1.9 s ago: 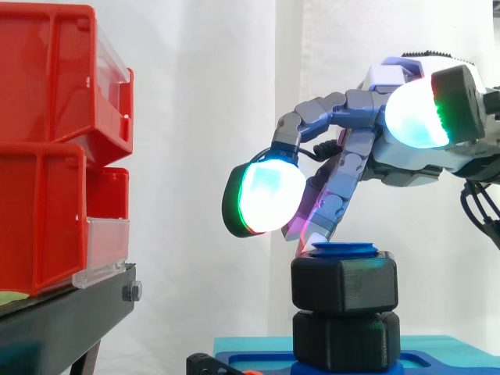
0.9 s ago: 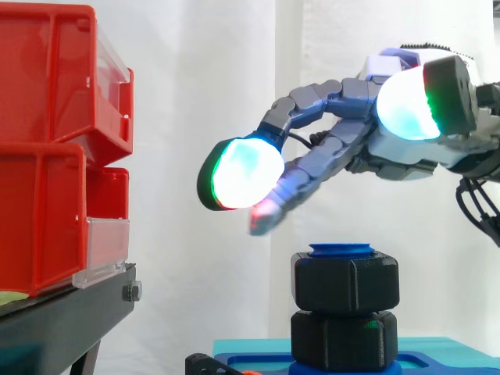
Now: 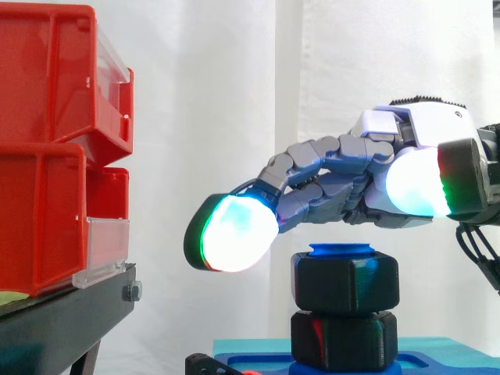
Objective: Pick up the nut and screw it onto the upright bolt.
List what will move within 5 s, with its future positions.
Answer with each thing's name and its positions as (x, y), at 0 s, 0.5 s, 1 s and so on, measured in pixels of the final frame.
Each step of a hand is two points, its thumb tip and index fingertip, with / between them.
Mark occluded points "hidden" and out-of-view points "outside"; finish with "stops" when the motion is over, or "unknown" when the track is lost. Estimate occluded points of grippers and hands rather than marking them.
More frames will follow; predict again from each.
robot hand with glowing fingertips: (415, 183)/(220, 260) (417, 200)/(247, 288) (407, 193)/(287, 294) (402, 190)/(317, 297) (405, 170)/(293, 269) (413, 143)/(245, 240) (421, 158)/(243, 263) (423, 175)/(252, 286) (418, 183)/(277, 294) (423, 203)/(322, 297) (415, 149)/(280, 232)

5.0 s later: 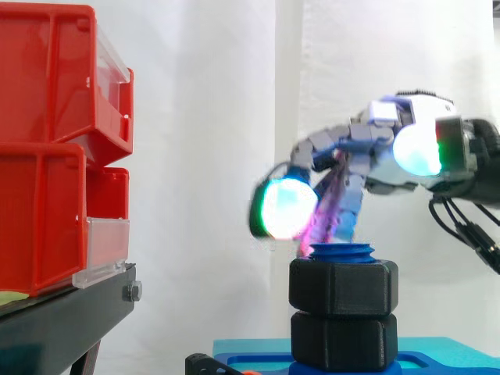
robot hand with glowing fingertips: (415, 149)/(280, 232) (422, 164)/(276, 245) (430, 178)/(272, 257) (437, 193)/(269, 270) (436, 199)/(304, 273) (435, 204)/(338, 277) (434, 208)/(359, 280) (426, 172)/(319, 252) (422, 148)/(281, 224) (427, 166)/(252, 235) (434, 194)/(241, 256)

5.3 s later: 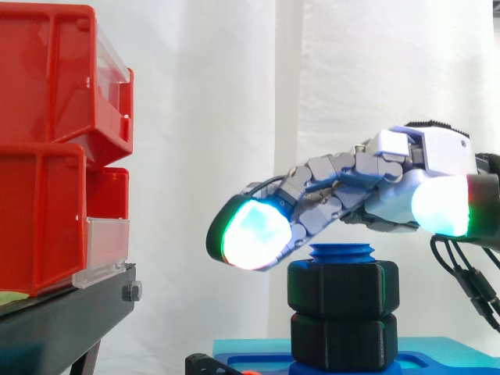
robot hand with glowing fingertips: (437, 205)/(241, 261) (443, 223)/(274, 290) (441, 216)/(312, 297) (437, 208)/(337, 287) (428, 176)/(294, 255) (419, 144)/(250, 224) (419, 124)/(224, 214) (430, 136)/(227, 241) (440, 171)/(236, 280) (443, 187)/(251, 298) (445, 199)/(267, 311)

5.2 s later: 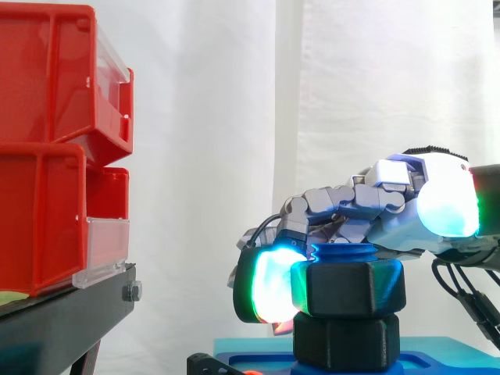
robot hand with glowing fingertips: (445, 204)/(273, 316) (446, 211)/(298, 316) (446, 218)/(322, 316) (444, 188)/(314, 302) (443, 164)/(272, 266) (449, 169)/(264, 267) (453, 180)/(278, 279) (449, 191)/(318, 288) (447, 189)/(318, 273) (446, 166)/(265, 238) (446, 162)/(252, 233)

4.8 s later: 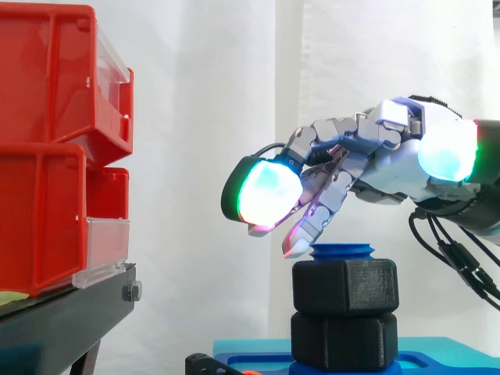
robot hand with glowing fingertips: (445, 150)/(255, 218) (448, 171)/(249, 250) (451, 177)/(248, 269) (450, 188)/(248, 283) (444, 210)/(251, 308) (439, 232)/(253, 332) (435, 236)/(269, 338) (433, 237)/(282, 338) (432, 238)/(290, 337) (431, 239)/(298, 335) (432, 240)/(300, 335)

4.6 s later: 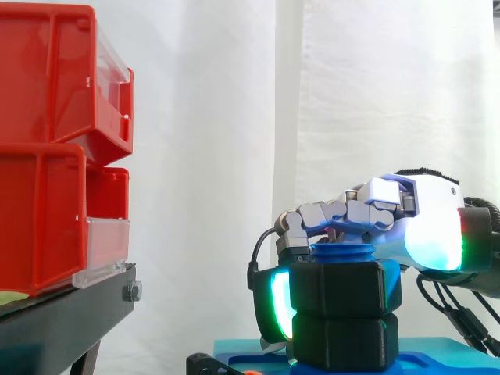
robot hand with glowing fingertips: (431, 239)/(300, 335) (432, 240)/(300, 335) (429, 228)/(291, 323) (421, 167)/(258, 258) (449, 98)/(297, 186) (467, 73)/(332, 164) (476, 96)/(365, 197) (498, 70)/(397, 172) (498, 68)/(409, 186) (498, 59)/(448, 228) (498, 59)/(448, 227)

